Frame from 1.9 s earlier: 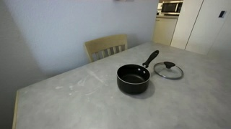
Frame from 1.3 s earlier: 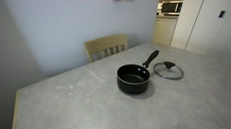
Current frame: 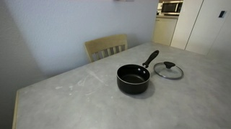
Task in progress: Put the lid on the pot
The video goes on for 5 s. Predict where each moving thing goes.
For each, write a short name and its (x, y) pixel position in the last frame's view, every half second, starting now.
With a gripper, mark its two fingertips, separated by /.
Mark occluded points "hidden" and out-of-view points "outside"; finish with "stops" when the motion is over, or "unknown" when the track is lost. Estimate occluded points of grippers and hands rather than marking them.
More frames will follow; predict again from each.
gripper: outside outside (215, 20)/(219, 24) (212, 23)/(216, 27) (203, 31)/(209, 37) (195, 38)/(203, 45) (193, 38)/(201, 45) (191, 42)/(199, 49) (183, 48)/(190, 55) (182, 48)/(188, 55) (181, 47)/(187, 53)

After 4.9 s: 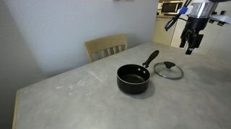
glass lid with black knob: (169, 70) (169, 70) (169, 70) (169, 70) (169, 70) (169, 70) (169, 68) (171, 63) (173, 56) (165, 52) (152, 51)
gripper: (181, 47)/(188, 54) (176, 49)/(182, 55) (172, 56)/(177, 62) (171, 61)/(174, 67) (168, 63)/(169, 68) (168, 65)/(168, 68) (169, 65)/(169, 67) (171, 58)/(171, 61) (173, 50)/(175, 52) (165, 46)/(165, 48) (151, 44)/(151, 46)

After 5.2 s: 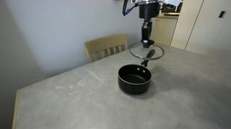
glass lid with black knob: (147, 51) (139, 61) (138, 67) (136, 67) (133, 68) (131, 68) (133, 71) (135, 72) (136, 73) stops
gripper: (146, 45)/(145, 47) (139, 54)/(137, 57) (138, 60)/(136, 64) (134, 60)/(132, 64) (133, 61)/(130, 64) (132, 62)/(129, 66) (133, 64)/(131, 67) (136, 65)/(133, 69) (136, 66)/(133, 70) (137, 66)/(133, 71) (137, 62)/(131, 70)

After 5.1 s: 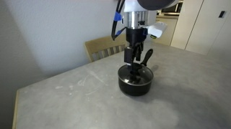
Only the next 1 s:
gripper: (137, 61)/(131, 69) (140, 52)/(133, 59) (144, 41)/(137, 48)

